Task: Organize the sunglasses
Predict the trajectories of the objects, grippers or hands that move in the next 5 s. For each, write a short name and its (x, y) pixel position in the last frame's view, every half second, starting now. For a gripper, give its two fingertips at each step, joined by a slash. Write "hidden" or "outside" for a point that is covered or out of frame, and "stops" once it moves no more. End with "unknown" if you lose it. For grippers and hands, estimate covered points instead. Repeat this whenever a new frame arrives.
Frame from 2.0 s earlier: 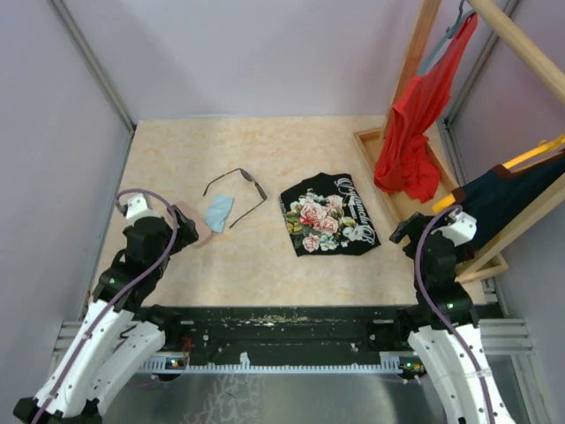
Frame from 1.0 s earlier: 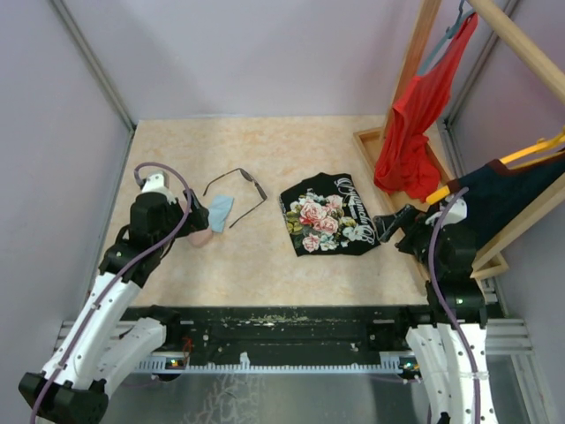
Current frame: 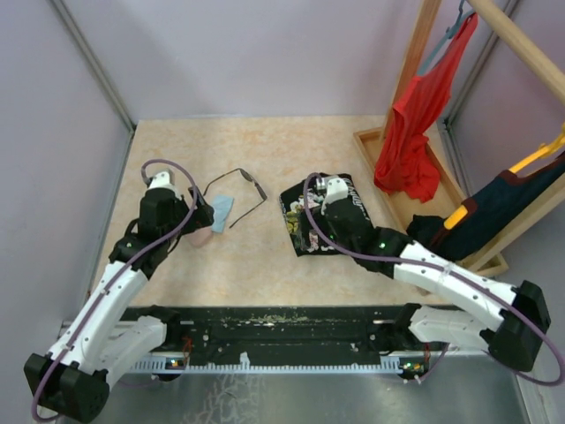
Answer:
pink glasses case: (191, 224) (191, 224) (191, 224) (191, 224) (190, 224) (183, 215) (243, 212) (267, 210) stops
robot's left gripper: (183, 218)/(211, 209) (175, 236)/(199, 219) (177, 229)/(199, 211) (177, 232)/(197, 215) (179, 230)/(195, 216) (171, 217)/(188, 201) (225, 202)/(241, 200) (262, 205)/(273, 212) stops
robot's right gripper: (298, 230)/(328, 220) (289, 234)/(318, 227) (300, 251)/(329, 245) (301, 254)/(329, 249) (299, 254)/(327, 249) (302, 249)/(330, 245) (297, 232)/(321, 224) (279, 228)/(297, 220) (274, 226)/(292, 219) (271, 224)/(290, 219) (273, 220)/(293, 218)

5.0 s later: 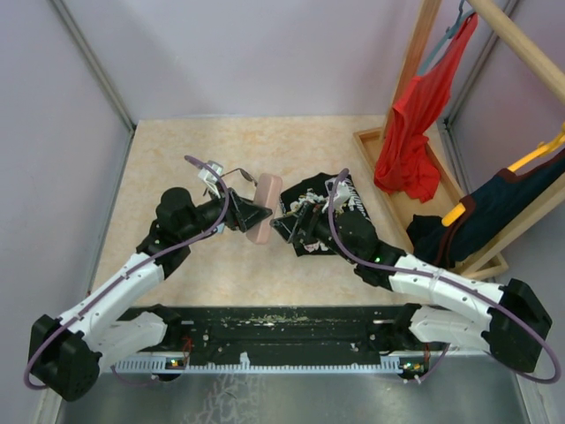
pink glasses case: (264, 208) (260, 209) (259, 210) (268, 216) (268, 216) (267, 214) (267, 214) (267, 215) (268, 217) (271, 219) (279, 222)
robot's right gripper: (273, 220)/(293, 218) (270, 218)/(291, 218) (273, 219)/(295, 221) (283, 227)/(307, 229) (300, 224)/(322, 226) (280, 226)/(294, 228) (281, 224)/(293, 226) (280, 217)/(291, 218) (281, 219)/(286, 220) (284, 218)/(284, 218) (296, 222)/(297, 222)

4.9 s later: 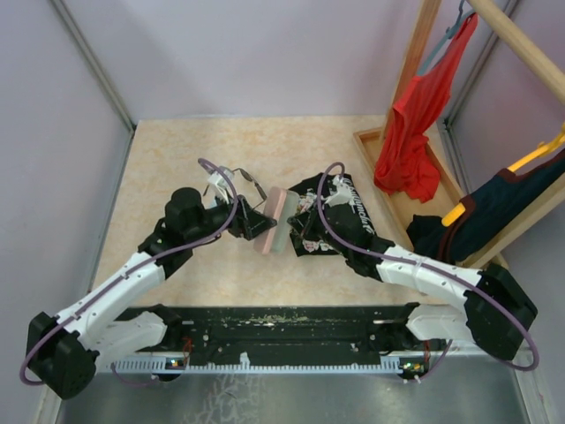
pink glasses case: (276, 220) (286, 228) (270, 238) (265, 245) (262, 246) (262, 246) (262, 246) (262, 245) (260, 244) (262, 225) (263, 212)
robot's left gripper: (260, 213)/(275, 219) (245, 206)/(267, 212) (211, 210)/(238, 209) (209, 217)/(236, 215) (210, 221)/(237, 220) (201, 217)/(229, 216) (189, 213)/(219, 212) (183, 212)/(213, 211) stops
robot's right gripper: (291, 219)/(291, 219) (302, 227)/(302, 227) (281, 236)/(282, 236) (277, 246)/(278, 246) (272, 240)/(278, 242) (279, 228)/(289, 223) (270, 225)/(277, 217) (268, 227)/(272, 222) (272, 224)/(272, 223) (286, 212)/(286, 212) (293, 208)/(293, 208)

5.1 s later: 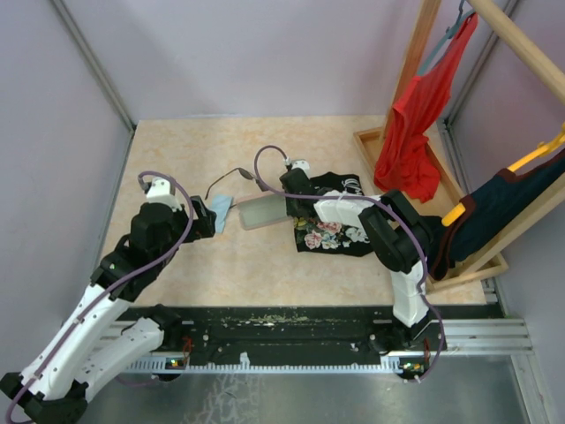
light blue cleaning cloth: (218, 213) (218, 213) (218, 213) (217, 213) (217, 213) hidden (217, 215) (217, 214) (217, 214) (218, 214) (238, 236)
robot's left gripper: (183, 217)/(213, 213) (184, 220)/(215, 215) (186, 223)/(216, 218) (188, 226)/(218, 220) (196, 228)/(224, 222) (202, 226)/(223, 222) (210, 215)/(225, 213) (215, 214)/(226, 213) (219, 213)/(219, 213) (213, 203)/(213, 203) (237, 226)/(237, 226)
robot's right gripper: (293, 208)/(293, 208) (293, 210)/(293, 210) (292, 210)/(292, 210) (287, 208)/(292, 208) (292, 206)/(301, 204) (306, 231)/(323, 228) (319, 239)/(341, 239) (315, 245)/(335, 244) stops

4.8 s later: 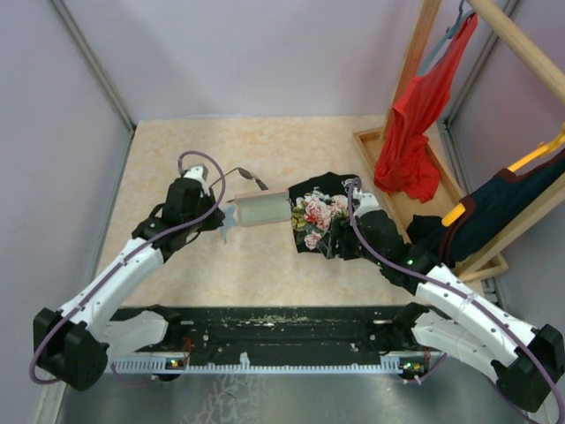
light blue cleaning cloth: (227, 223) (260, 261) (237, 253) (253, 265) (264, 272) (264, 272) (264, 272) (266, 274) (268, 275) (278, 275) (288, 273)
robot's left gripper: (223, 215)/(223, 215) (259, 254)/(259, 254) (239, 249)/(239, 249) (261, 263)/(270, 264) (255, 253)/(270, 255) (228, 266)/(236, 264) (223, 265)/(230, 263) (224, 268)/(230, 266) (229, 267)/(237, 266) (244, 258)/(257, 257) (259, 259)/(267, 260)
robot's right gripper: (318, 243)/(338, 240) (315, 251)/(333, 248) (314, 252)/(332, 250) (313, 254)/(331, 252) (316, 259)/(334, 257) (279, 263)/(296, 257) (249, 263)/(262, 257) (258, 264)/(265, 260) (275, 263)/(275, 263) (296, 266)/(296, 266) (316, 270)/(323, 270)

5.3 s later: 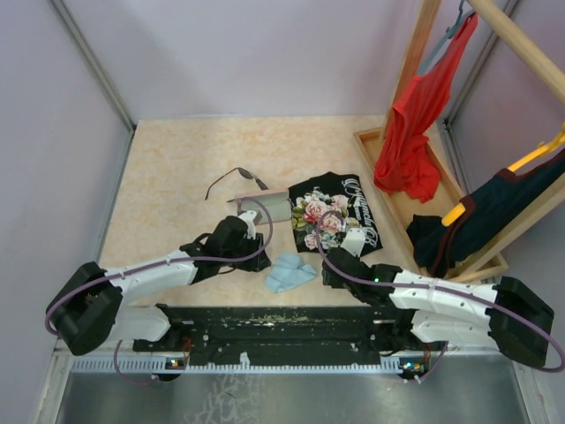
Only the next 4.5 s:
light blue cleaning cloth: (290, 273) (290, 273) (290, 273) (290, 273) (290, 273) (290, 273) (292, 272) (298, 273) (304, 273) (305, 273)
robot's left gripper: (264, 261)/(271, 263) (267, 259)/(273, 261) (262, 258)/(270, 260) (262, 258)/(269, 260) (262, 258)/(269, 260) (261, 258)/(269, 260) (263, 257)/(270, 259) (267, 251)/(279, 255) (281, 248)/(291, 253) (287, 263)/(295, 268)
robot's right gripper: (324, 271)/(332, 271) (314, 264)/(327, 261) (304, 265)/(314, 258) (302, 267)/(310, 260) (304, 267)/(307, 264) (305, 264)/(305, 264) (315, 263)/(315, 263) (325, 262)/(325, 262) (335, 268)/(335, 268) (333, 267)/(333, 267)

